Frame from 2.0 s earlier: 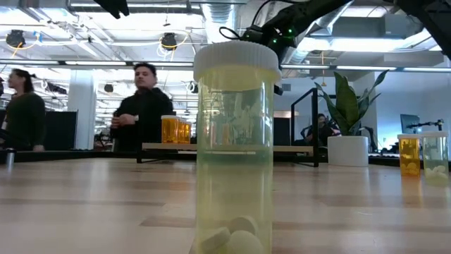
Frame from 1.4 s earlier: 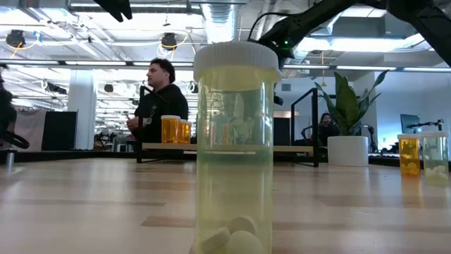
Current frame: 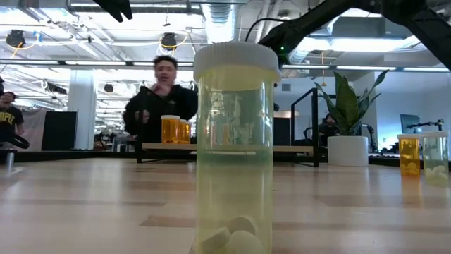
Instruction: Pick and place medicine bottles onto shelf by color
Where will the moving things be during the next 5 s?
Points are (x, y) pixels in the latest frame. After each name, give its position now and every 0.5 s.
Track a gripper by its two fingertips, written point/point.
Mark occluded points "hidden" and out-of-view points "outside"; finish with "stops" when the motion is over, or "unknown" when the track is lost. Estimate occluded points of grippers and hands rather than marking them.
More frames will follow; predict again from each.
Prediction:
robot's right gripper: (241, 127)/(247, 128) (238, 126)/(244, 127) (239, 126)/(245, 127) (237, 125)/(245, 127) (243, 116)/(253, 119) (263, 73)/(273, 82) (331, 49)/(341, 58) (431, 113)/(441, 112) (387, 118)/(403, 120) (389, 132)/(402, 131) (401, 144)/(414, 141)

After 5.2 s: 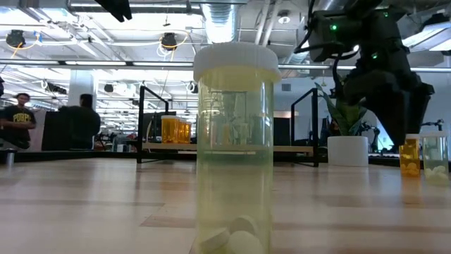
amber pill bottle with white cap: (409, 155) (382, 141) (354, 126) (316, 122) (272, 125) (228, 127) stops
robot's right gripper: (400, 147)/(414, 144) (401, 146)/(411, 145) (386, 136)/(395, 136) (274, 91)/(283, 97) (229, 101)/(237, 104) (223, 118)/(230, 118) (226, 123)/(231, 122) (226, 123)/(229, 121) (223, 122)/(224, 120) stops

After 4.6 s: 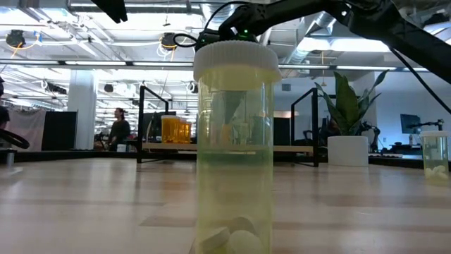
amber pill bottle with white cap: (228, 130) (228, 130) (228, 130) (228, 130) (228, 130) (228, 130) (228, 130) (227, 131) (228, 130) (232, 117) (275, 110)
robot's left gripper: (120, 24)/(125, 23) (119, 24)/(125, 23) (119, 24)/(125, 23) (119, 24)/(125, 23) (119, 24)/(125, 23) (119, 24)/(125, 22) (119, 24)/(125, 22) (118, 25)/(124, 23) (117, 25)/(123, 23) (117, 25)/(124, 23) (111, 27)/(116, 25)
robot's right gripper: (223, 123)/(222, 121) (226, 124)/(225, 122) (225, 124)/(224, 122) (226, 125)/(226, 122) (226, 125)/(226, 122) (226, 125)/(226, 122) (227, 125)/(226, 123) (231, 143)/(231, 140) (232, 140)/(232, 137) (258, 111)/(258, 111) (283, 72)/(286, 82)

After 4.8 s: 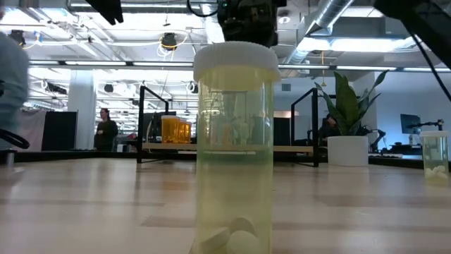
amber pill bottle with white cap: (236, 103) (334, 120) (431, 136) (448, 156) (445, 176) (447, 178) (449, 180) (450, 181) (448, 181) (441, 178) (438, 178)
robot's right gripper: (258, 71)/(260, 79) (381, 36)/(389, 55) outside outside outside (396, 145)/(387, 152) (378, 109)/(376, 114) outside outside outside outside

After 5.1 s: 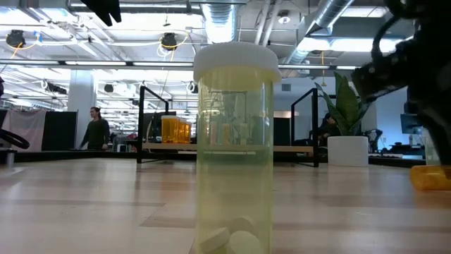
amber pill bottle with white cap: (438, 178) (404, 98) (373, 49) (390, 101) (390, 145) (413, 145) (405, 173) (360, 178) (298, 173) (274, 169) (262, 167)
robot's right gripper: outside outside (361, 36)/(375, 52) (371, 91)/(391, 101) (367, 146)/(387, 152) (395, 155)/(418, 159) (396, 148)/(417, 155) (382, 202)/(397, 207) (295, 171)/(301, 174) (267, 167)/(275, 171) (271, 169)/(262, 168)

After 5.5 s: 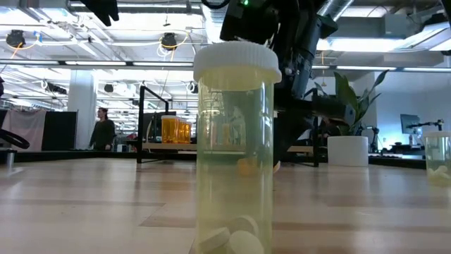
amber pill bottle with white cap: (258, 167) (257, 167) (258, 167) (258, 167) (259, 167) (253, 167) (252, 169) (230, 130) (220, 126) (211, 122) (204, 119)
robot's right gripper: (269, 169)/(253, 163) (250, 120)/(237, 118) (247, 112)/(276, 120) (263, 148)/(290, 153) (258, 152)/(280, 157) (258, 163)/(279, 168) (258, 174)/(274, 179) (226, 129)/(239, 134) (231, 76)/(241, 79) (230, 88)/(239, 90) (185, 113)/(196, 115)

